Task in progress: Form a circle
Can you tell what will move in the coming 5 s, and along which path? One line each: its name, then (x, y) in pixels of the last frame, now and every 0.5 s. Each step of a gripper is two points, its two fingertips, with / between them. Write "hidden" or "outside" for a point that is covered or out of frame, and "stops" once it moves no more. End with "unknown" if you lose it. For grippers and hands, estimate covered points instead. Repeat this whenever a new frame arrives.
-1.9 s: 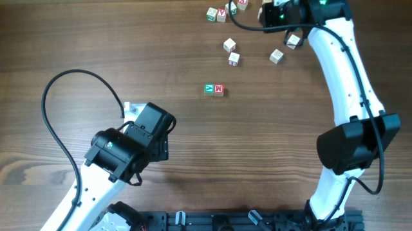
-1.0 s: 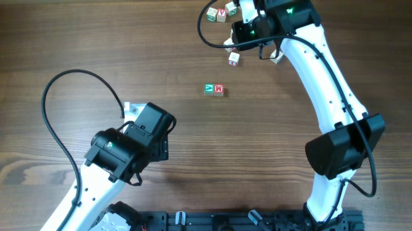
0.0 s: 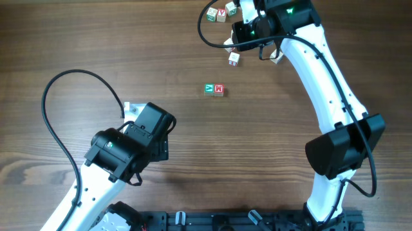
red M letter block: (219, 90) (219, 90) (219, 90) (219, 90) hidden hidden hidden hidden (237, 89) stops
yellow-sided letter block: (238, 35) hidden hidden hidden hidden hidden (222, 71) (222, 71) (222, 71) (222, 71) hidden
right gripper: (233, 37)/(244, 37) (228, 50)/(240, 50) (222, 62)/(234, 62) (215, 74)/(228, 74) (216, 81)/(228, 81) (221, 85)/(229, 85) (226, 84)/(232, 84) (231, 79)/(236, 79) (235, 74)/(241, 74) (222, 66)/(238, 66) (212, 69)/(233, 69)

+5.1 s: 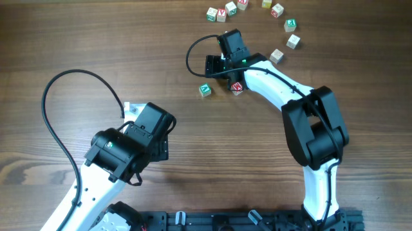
yellow-sided letter block: hidden hidden (223, 79) (222, 83) (217, 88) (214, 91) hidden hidden hidden hidden hidden
right gripper: (211, 69)/(232, 69) (217, 72)/(228, 72) (218, 76)/(229, 76) (216, 79)/(228, 79) (211, 85)/(223, 85) (208, 88)/(220, 88) (209, 88)/(220, 88) (209, 88)/(220, 88) (209, 88)/(220, 88) (209, 88)/(220, 88) (206, 86)/(220, 86)

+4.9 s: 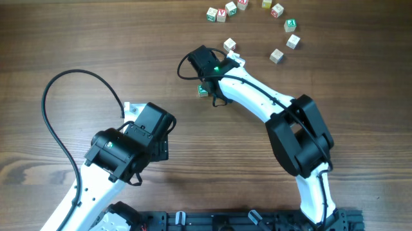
green V letter block: (203, 90) (203, 90) (203, 90) hidden hidden hidden hidden hidden hidden hidden (229, 104)
right gripper: (209, 88)/(220, 88) (195, 79)/(218, 79) (194, 88)/(211, 88) (197, 89)/(209, 89) (201, 91)/(213, 91) (210, 98)/(221, 98) (217, 101)/(228, 101) (219, 101)/(231, 101) (220, 102)/(232, 102) (220, 103)/(236, 103) (241, 73)/(255, 73)

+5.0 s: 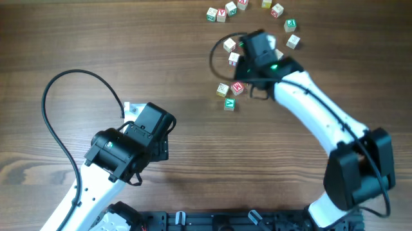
right gripper: (241, 73)/(255, 73) (243, 75)/(253, 75) (245, 76)/(251, 76) (244, 78)/(250, 78) (243, 80)/(248, 80) (248, 83)/(254, 83) (247, 84)/(253, 84) (247, 85)/(253, 85) (246, 86)/(252, 86) (245, 86)/(251, 86) (245, 82)/(251, 82)

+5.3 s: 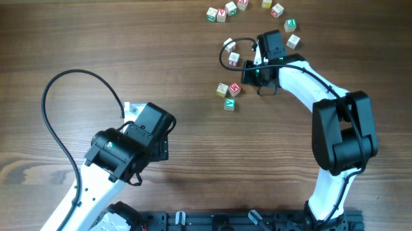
right gripper: (247, 78)/(252, 78) (229, 75)/(234, 75) (230, 79)/(235, 79) (229, 81)/(235, 81) (229, 82)/(235, 82) (229, 82)/(235, 82) (229, 81)/(235, 81) (229, 82)/(235, 82) (229, 82)/(235, 82) (229, 83)/(234, 83) (240, 78)/(248, 78)

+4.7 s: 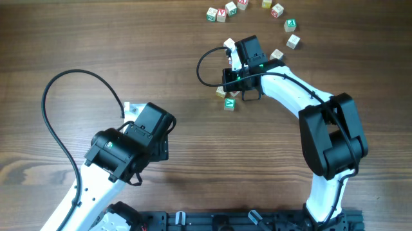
right gripper: (229, 83)/(234, 83) (248, 75)/(256, 75) (230, 95)/(246, 95) (221, 109)/(237, 109) (224, 110)/(236, 110) (224, 110)/(235, 110) (224, 109)/(235, 109) (223, 108)/(236, 108) (221, 108)/(237, 108) (224, 105)/(243, 105) (244, 99)/(261, 99)

